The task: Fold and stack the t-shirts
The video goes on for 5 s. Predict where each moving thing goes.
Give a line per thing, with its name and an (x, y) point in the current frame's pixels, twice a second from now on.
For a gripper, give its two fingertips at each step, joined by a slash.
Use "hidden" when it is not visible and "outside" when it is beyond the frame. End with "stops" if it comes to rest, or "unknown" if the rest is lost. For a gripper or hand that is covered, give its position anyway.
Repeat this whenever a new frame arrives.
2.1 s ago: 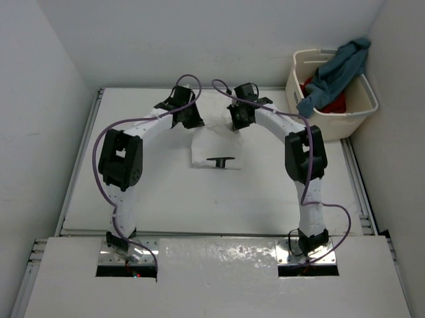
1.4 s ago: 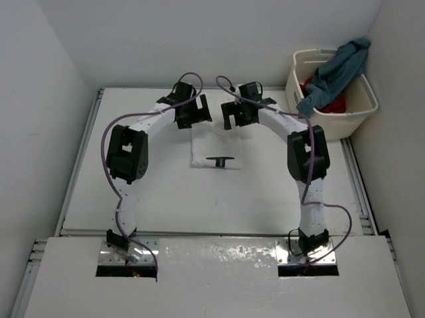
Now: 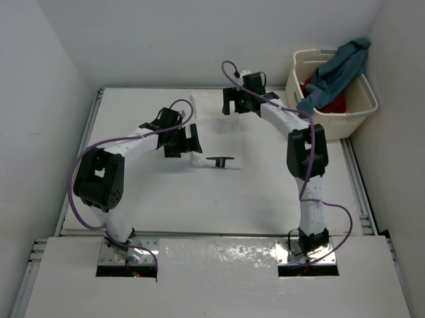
white t-shirt with black print: (216, 131) (216, 131) (216, 131) (217, 131) (220, 142) (223, 148) (224, 141) (223, 133) (221, 122) (219, 117) (217, 113)
robot's left gripper: (182, 156)/(202, 151) (190, 166)/(197, 165) (196, 167)/(200, 167) (199, 165)/(200, 165) (196, 171)/(197, 171) (198, 177)/(199, 177) (202, 134)/(203, 134) (209, 116)/(210, 116) (205, 108)/(205, 108) (199, 102)/(200, 101) (181, 102)/(197, 94)
robot's right gripper: (224, 111)/(243, 108) (235, 152)/(255, 151) (233, 164)/(249, 166) (235, 165)/(241, 166) (241, 172)/(241, 172) (249, 184)/(250, 184) (249, 142)/(250, 142) (250, 116)/(251, 116) (242, 98)/(242, 98) (233, 76)/(234, 77) (227, 87)/(244, 86)

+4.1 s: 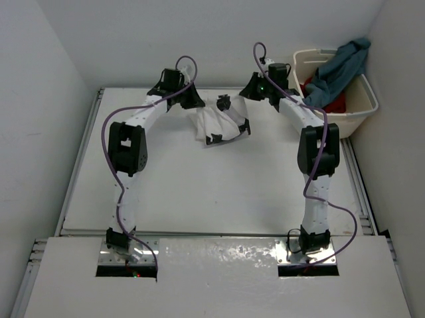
white t-shirt with black print: (221, 120) (219, 116) (216, 112) (215, 109) (216, 114) (214, 146) stops
robot's left gripper: (204, 105)/(204, 105) (197, 99)/(198, 99) (179, 101)/(196, 93) (202, 96)/(217, 87) (205, 115)/(219, 107) (198, 136)/(215, 131) (202, 144)/(218, 141) (208, 167)/(222, 166) (206, 160)/(221, 159) (192, 130)/(211, 128) (191, 148)/(202, 147)
robot's right gripper: (241, 93)/(242, 93) (232, 77)/(233, 77) (227, 78)/(245, 76) (218, 92)/(235, 91) (221, 120)/(237, 121) (221, 156)/(237, 155) (218, 118)/(232, 121) (216, 120)/(228, 128) (218, 109)/(231, 115) (238, 112)/(255, 116) (250, 131)/(269, 133)

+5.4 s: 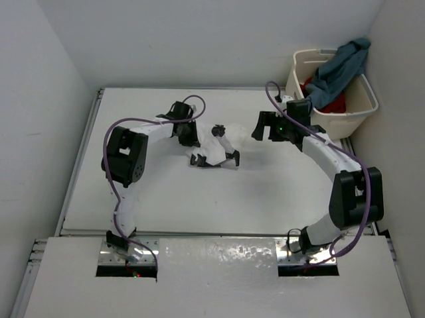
white t-shirt with black print: (216, 145) (173, 127) (140, 118) (126, 113) stops
teal blue t-shirt: (335, 75) (335, 75) (335, 75) (335, 75) (335, 75) (335, 75) (335, 75) (334, 75) (336, 70) (319, 77) (270, 118)
robot's left gripper: (198, 146)/(199, 146) (163, 123)/(165, 123) (122, 117)/(124, 117) (107, 109)/(110, 110) (80, 95)/(105, 94) (163, 118)/(186, 113) (166, 126)/(187, 119) (166, 123)/(188, 116) (166, 122)/(188, 116) (164, 119)/(186, 113) (149, 127)/(172, 119)
robot's right gripper: (253, 135)/(273, 135) (256, 134)/(277, 134) (260, 137)/(282, 136) (260, 139)/(282, 138) (263, 131)/(286, 129) (275, 134)/(300, 134) (319, 81)/(345, 88) (312, 97)/(328, 102) (320, 85)/(321, 85) (283, 9)/(284, 9) (261, 81)/(262, 81)

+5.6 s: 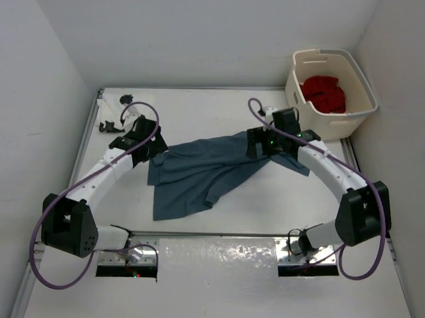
teal blue t-shirt: (210, 170) (213, 164) (217, 159) (219, 158) (221, 156) (222, 154) (224, 152) (229, 146) (230, 145) (231, 145) (225, 121)
robot's left gripper: (138, 159)/(160, 148) (134, 175)/(154, 161) (139, 178)/(159, 165) (140, 187)/(160, 173) (140, 185)/(159, 171) (140, 184)/(158, 170) (144, 183)/(162, 169) (160, 184)/(176, 174) (170, 179)/(179, 175) (173, 176)/(174, 176) (145, 105)/(146, 104)
robot's right gripper: (249, 153)/(270, 148) (250, 172)/(271, 166) (250, 133)/(269, 127) (201, 181)/(216, 162) (195, 209)/(206, 189) (192, 212)/(197, 199) (196, 202)/(196, 201) (215, 165)/(216, 165) (219, 164)/(220, 164) (229, 158)/(229, 158) (300, 105)/(301, 105)

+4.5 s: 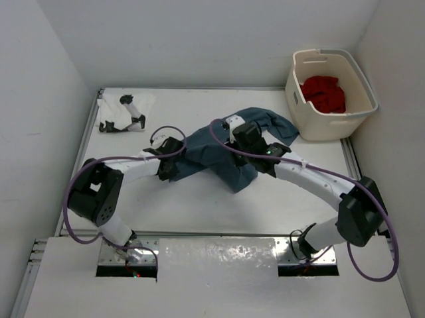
teal blue t-shirt: (231, 145) (225, 121) (207, 104) (204, 127) (224, 158) (218, 171) (214, 175) (216, 156) (219, 142) stops
robot's left gripper: (169, 176)/(170, 176) (139, 98)/(140, 97) (49, 53)/(50, 52) (24, 15)/(25, 14) (137, 92)/(159, 86) (143, 118)/(165, 110) (150, 165)/(170, 156) (159, 135)/(178, 128) (159, 117)/(179, 113) (157, 172)/(179, 162) (170, 199)/(185, 192)
robot's right gripper: (234, 155)/(234, 155) (308, 95)/(309, 95) (377, 51)/(379, 51) (376, 45)/(378, 44) (280, 115)/(293, 109) (256, 134)/(278, 127) (249, 174)/(270, 170) (255, 140)/(275, 138) (255, 132)/(275, 129) (249, 145)/(270, 139) (251, 156)/(272, 152)

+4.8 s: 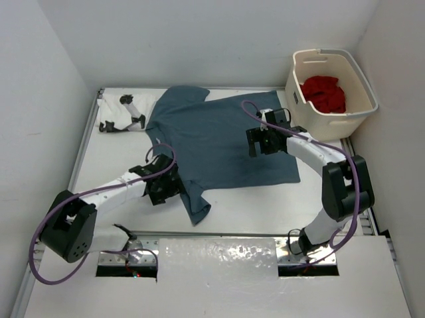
teal blue t-shirt: (218, 141) (218, 141) (218, 141) (216, 148) (215, 152) (216, 150) stops
robot's left gripper: (166, 201)/(183, 193) (178, 195)/(186, 193) (180, 193)/(181, 193) (157, 210)/(158, 210) (156, 175)/(179, 168) (171, 129)/(191, 123) (181, 114)/(200, 109) (188, 110)/(206, 106) (157, 133)/(179, 123) (149, 228)/(169, 213) (163, 232)/(167, 228)
robot's right gripper: (250, 154)/(272, 149) (251, 157)/(272, 153) (254, 165)/(275, 162) (257, 162)/(278, 161) (257, 161)/(278, 159) (261, 154)/(282, 153) (267, 166)/(288, 167) (269, 165)/(291, 166) (276, 158)/(300, 162) (285, 176)/(309, 182) (288, 177)/(312, 183)

